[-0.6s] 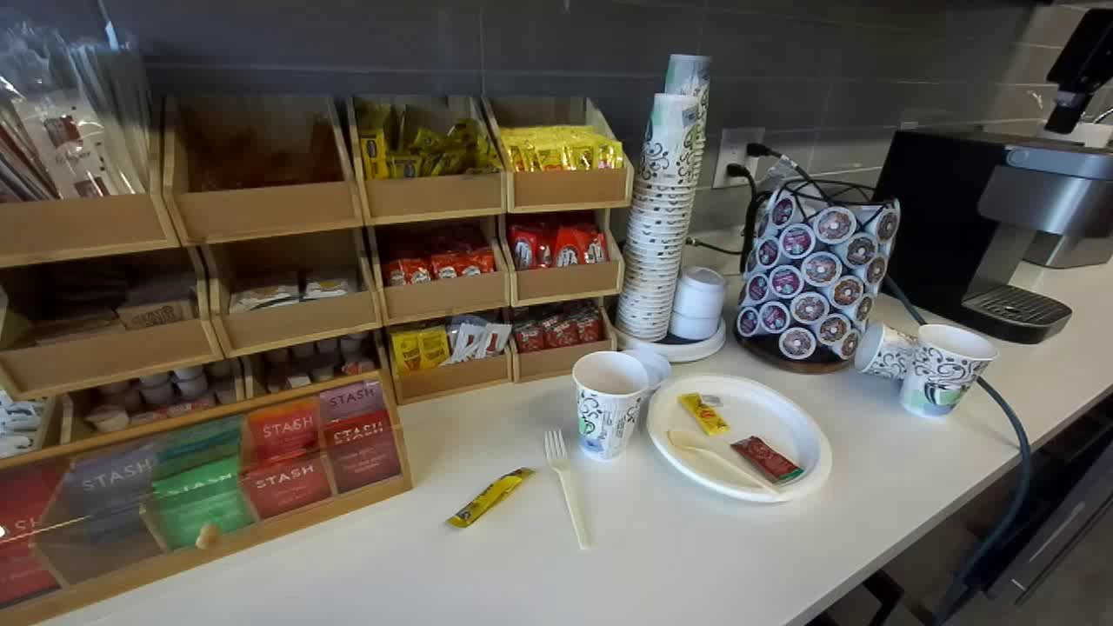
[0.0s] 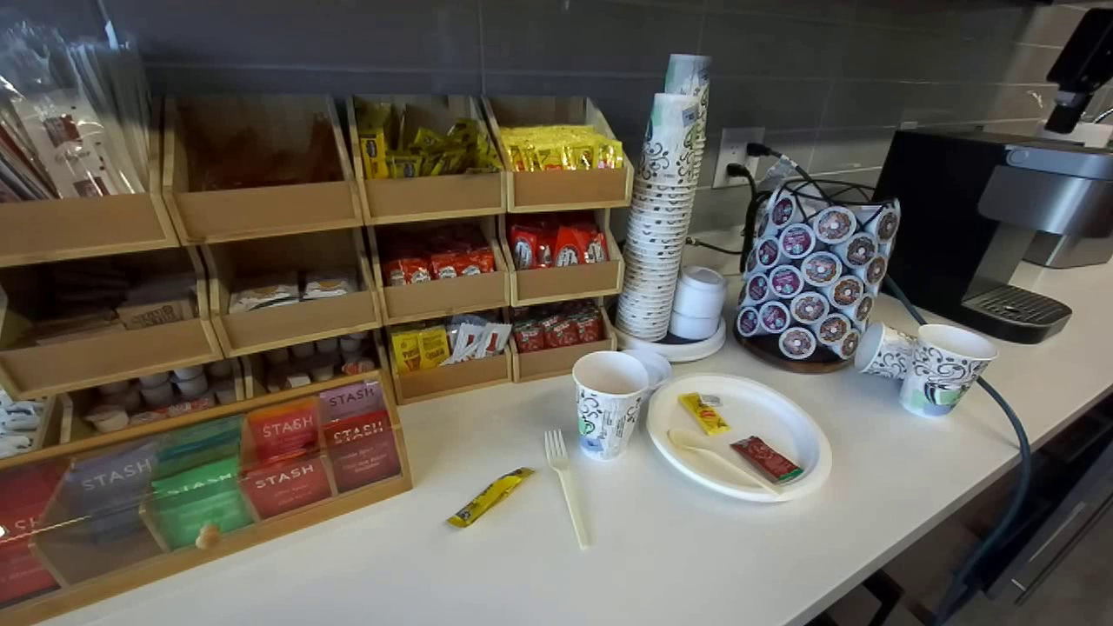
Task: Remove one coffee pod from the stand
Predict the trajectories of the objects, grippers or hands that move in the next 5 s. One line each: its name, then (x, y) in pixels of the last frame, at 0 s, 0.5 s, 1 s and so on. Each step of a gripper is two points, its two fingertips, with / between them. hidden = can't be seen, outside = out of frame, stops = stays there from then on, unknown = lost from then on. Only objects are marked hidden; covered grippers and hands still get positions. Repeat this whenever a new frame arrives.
gripper: outside/(1061, 131) (1088, 141)/(1020, 130) (1036, 187)/(976, 163) (1012, 170)/(955, 147) (984, 197)/(934, 183) (984, 182)/(935, 174) (956, 204)/(911, 213) (946, 226)/(902, 234) (917, 221)/(872, 222) stops

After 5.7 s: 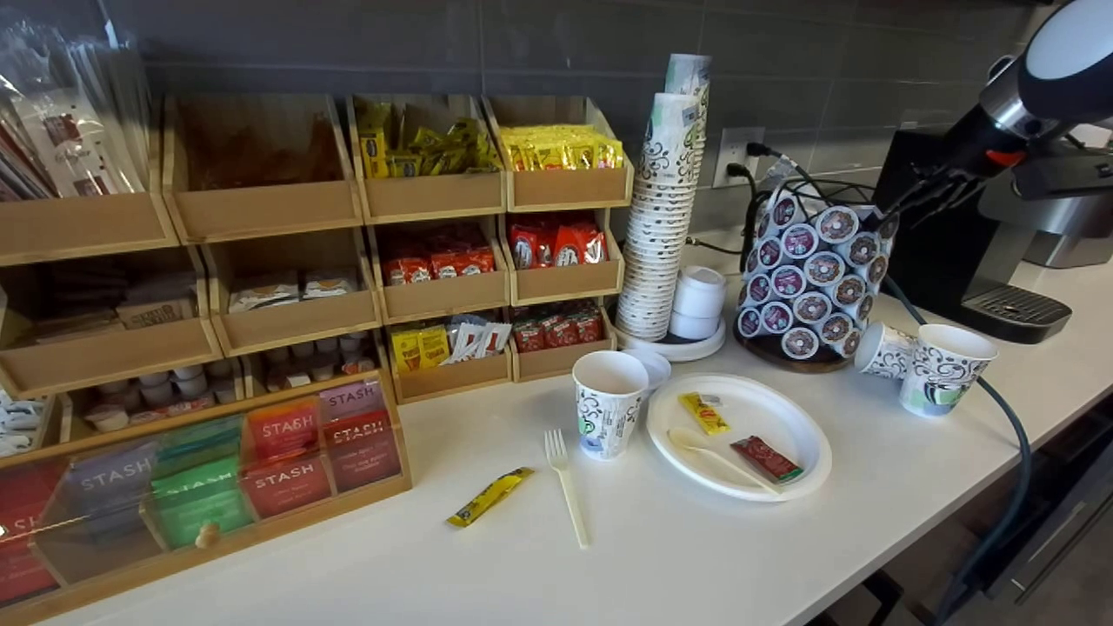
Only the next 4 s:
white coffee pod: (882, 223) (890, 225) (905, 229) (957, 239) (957, 271) (902, 287) (854, 307) (815, 345) (777, 388)
second white coffee pod: (873, 268) (876, 266) (881, 264) (901, 265) (899, 306) (899, 317) (899, 317) hidden hidden
gripper: (904, 225)/(869, 229) (896, 222)/(870, 227) (935, 234)/(912, 239) (993, 237)/(974, 243) (1018, 270)/(1015, 276) (925, 279)/(917, 294) (904, 287)/(893, 303) (823, 360)/(805, 383) (785, 390)/(764, 411)

